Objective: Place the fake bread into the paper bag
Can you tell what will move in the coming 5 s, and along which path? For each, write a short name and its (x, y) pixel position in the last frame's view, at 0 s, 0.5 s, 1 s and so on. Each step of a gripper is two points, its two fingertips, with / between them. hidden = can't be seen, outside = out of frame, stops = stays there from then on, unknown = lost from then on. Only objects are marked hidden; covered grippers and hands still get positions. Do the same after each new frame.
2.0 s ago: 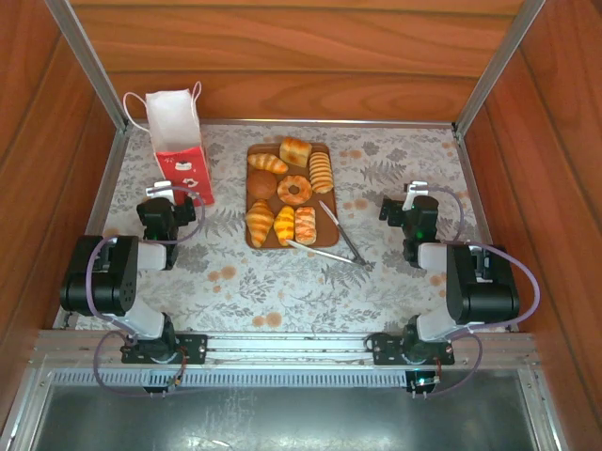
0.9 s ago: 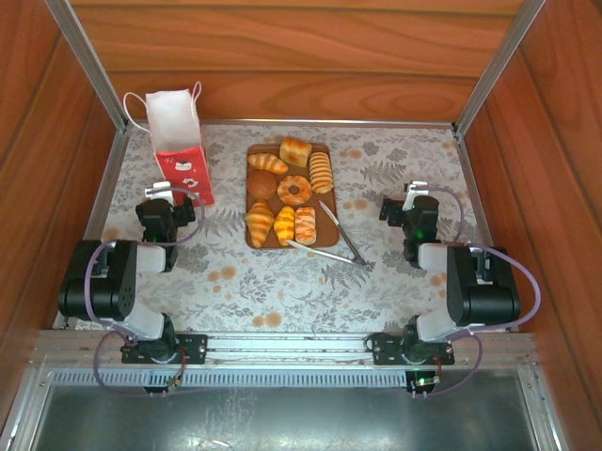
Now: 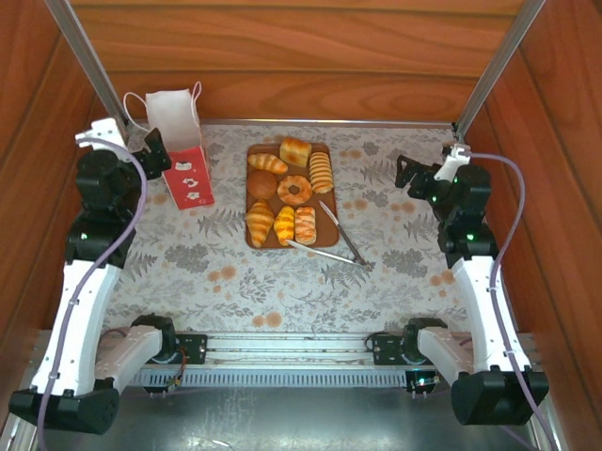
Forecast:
red and white paper bag: (180, 150) (180, 150) (180, 150) (182, 157) (191, 168) (202, 174) stops
metal tongs with white tips: (333, 241) (333, 241) (333, 241) (333, 241) (333, 241) (333, 241) (333, 241) (333, 241) (333, 241) (333, 240) (334, 228)
robot's left gripper: (119, 141)/(159, 132) (176, 136)/(211, 130) (190, 131)/(207, 130) (195, 136)/(195, 136) (199, 150)/(199, 150) (215, 165)/(215, 165) (210, 165)/(222, 167) (188, 140)/(222, 142) (179, 137)/(215, 138) (174, 136)/(210, 135) (171, 137)/(208, 137)
robot's right gripper: (400, 158)/(432, 167) (382, 171)/(407, 183) (380, 175)/(404, 187) (380, 177)/(405, 189) (375, 187)/(401, 197) (368, 202)/(394, 204) (356, 220)/(379, 214) (347, 240)/(362, 234) (346, 245)/(358, 240) (345, 246)/(353, 243) (348, 236)/(350, 235)

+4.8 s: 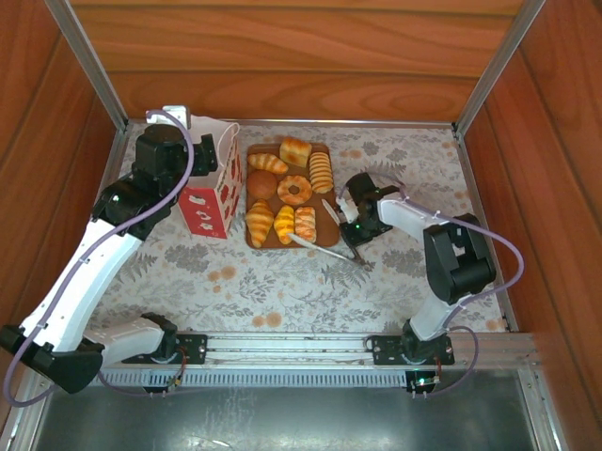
metal tongs with white tips: (334, 239) (334, 212) (334, 153) (336, 141) (336, 135) (334, 136) (327, 137) (318, 137) (307, 134) (300, 131) (298, 129)
robot's left gripper: (173, 137)/(209, 137) (175, 138)/(212, 138) (239, 139)/(265, 142) (297, 149)/(317, 157) (311, 139)/(327, 145) (322, 139)/(330, 142) (322, 140)/(327, 142) (305, 134)/(310, 134) (294, 133)/(299, 132) stops
robot's right gripper: (347, 243)/(350, 242) (349, 221)/(351, 221) (343, 167)/(345, 168) (339, 151)/(340, 152) (335, 153)/(337, 154) (334, 154)/(335, 155) (334, 156)/(338, 158) (339, 160)/(361, 166) (311, 159)/(331, 161) (295, 156)/(314, 153) (291, 145)/(310, 143)

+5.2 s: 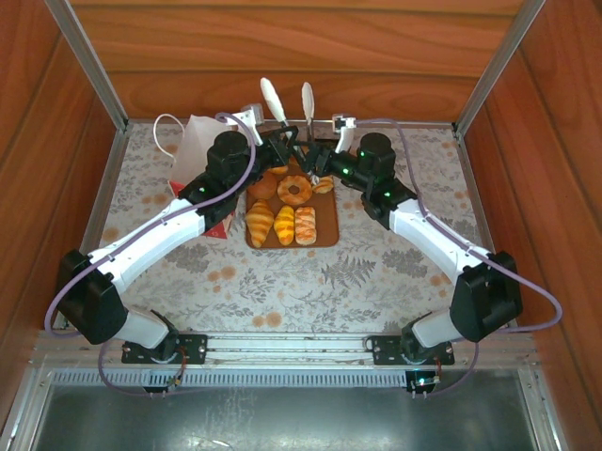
metal tongs with white tips: (297, 129) (299, 127) (301, 126) (329, 141) (357, 158) (357, 165) (357, 166) (356, 167) (356, 168) stops
robot's left gripper: (292, 130)/(297, 129) (287, 126)/(292, 125) (286, 130)/(298, 127) (260, 126)/(279, 125) (221, 105)/(244, 102) (159, 112)/(182, 102) (116, 130)/(144, 117) (142, 162)/(166, 148) (164, 166)/(185, 157) (173, 162)/(178, 160) (171, 163)/(172, 163)
robot's right gripper: (290, 143)/(309, 142) (286, 139)/(303, 142) (291, 140)/(305, 143) (330, 149)/(345, 154) (349, 174)/(367, 179) (349, 181)/(368, 185) (349, 182)/(368, 186) (348, 183)/(367, 188) stops

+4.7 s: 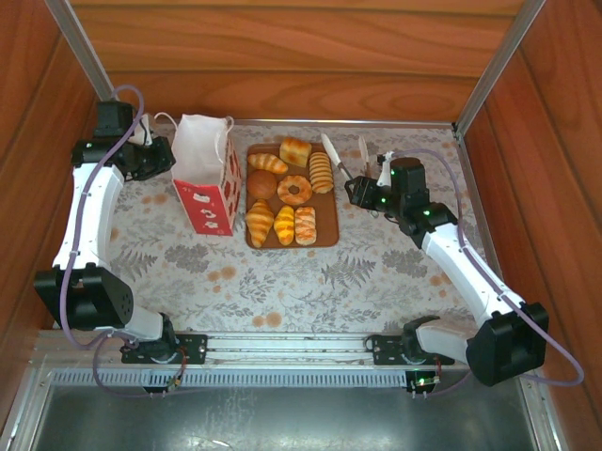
metal tongs with white tips: (355, 169) (352, 174) (349, 179) (344, 182) (333, 182) (330, 181) (329, 182) (327, 182) (325, 182) (327, 180) (331, 173)
robot's left gripper: (175, 160)/(175, 160) (170, 167)/(170, 167) (168, 167)/(168, 166) (169, 166)/(170, 166) (170, 160)/(171, 159) (176, 162)/(177, 162) (181, 168)/(181, 168) (184, 170)/(186, 169) (168, 171)/(189, 163) (137, 166)/(165, 156) (131, 164)/(150, 149)
robot's right gripper: (347, 185)/(365, 189) (348, 187)/(367, 190) (348, 193)/(368, 196) (345, 190)/(365, 193) (332, 190)/(350, 190) (331, 188)/(348, 188) (329, 189)/(346, 189) (327, 189)/(343, 188) (327, 192)/(343, 191) (328, 193)/(340, 192) (332, 184)/(343, 184)

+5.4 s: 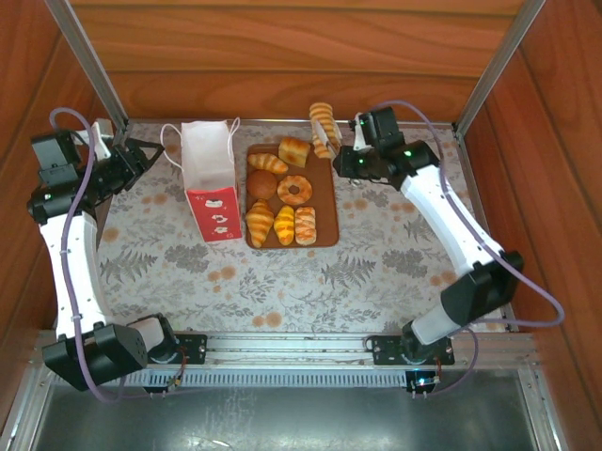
metal tongs with white tips: (336, 150) (296, 116) (268, 135) (239, 155) (225, 170) (228, 174) (224, 166) (227, 145) (279, 121) (336, 177) (320, 186)
long ridged bread loaf: (325, 131) (273, 84) (244, 107) (215, 130) (202, 148) (208, 163) (211, 188) stops
robot's left gripper: (148, 160)/(161, 147) (158, 154)/(167, 143) (162, 148)/(165, 146) (163, 154)/(164, 153) (163, 157)/(165, 155) (163, 156)/(164, 155) (163, 156)/(164, 155) (156, 160)/(169, 149) (134, 165)/(156, 147) (124, 190)/(152, 173) (132, 203)/(156, 184)
robot's right gripper: (334, 164)/(344, 166) (297, 140)/(305, 139) (238, 163)/(245, 161) (226, 172)/(233, 172) (228, 189)/(236, 189) (229, 192)/(241, 192) (223, 185)/(240, 185) (218, 168)/(232, 167) (290, 136)/(304, 138) (333, 198)/(348, 203) (321, 198)/(336, 201)

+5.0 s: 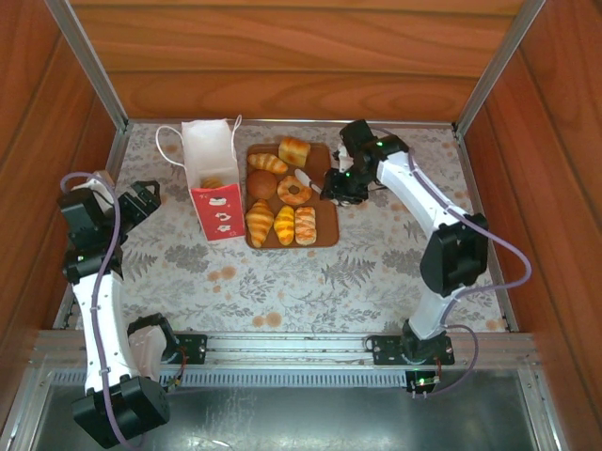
metal tongs with white tips: (320, 186) (319, 191) (316, 191) (314, 192) (324, 188) (342, 178) (350, 146) (294, 126) (241, 142) (241, 162) (255, 172)
ring-shaped bread: (294, 190) (294, 190) (294, 190) (294, 190) (301, 182) (318, 161) (322, 111) (256, 84) (195, 109) (198, 137) (217, 152)
robot's left gripper: (131, 202)/(156, 183) (139, 210)/(160, 189) (138, 208)/(159, 187) (138, 207)/(159, 186) (139, 204)/(160, 184) (120, 157)/(146, 145) (141, 152)/(162, 140) (154, 152)/(169, 140) (158, 150)/(163, 145) (155, 150)/(156, 149) (155, 153)/(156, 152)
robot's right gripper: (321, 199)/(336, 202) (321, 202)/(335, 204) (317, 200)/(330, 201) (318, 205)/(329, 205) (320, 204)/(328, 203) (340, 198)/(348, 198) (357, 172)/(364, 173) (301, 144)/(308, 143) (245, 169)/(252, 168) (248, 188)/(255, 186) (264, 191)/(271, 189)

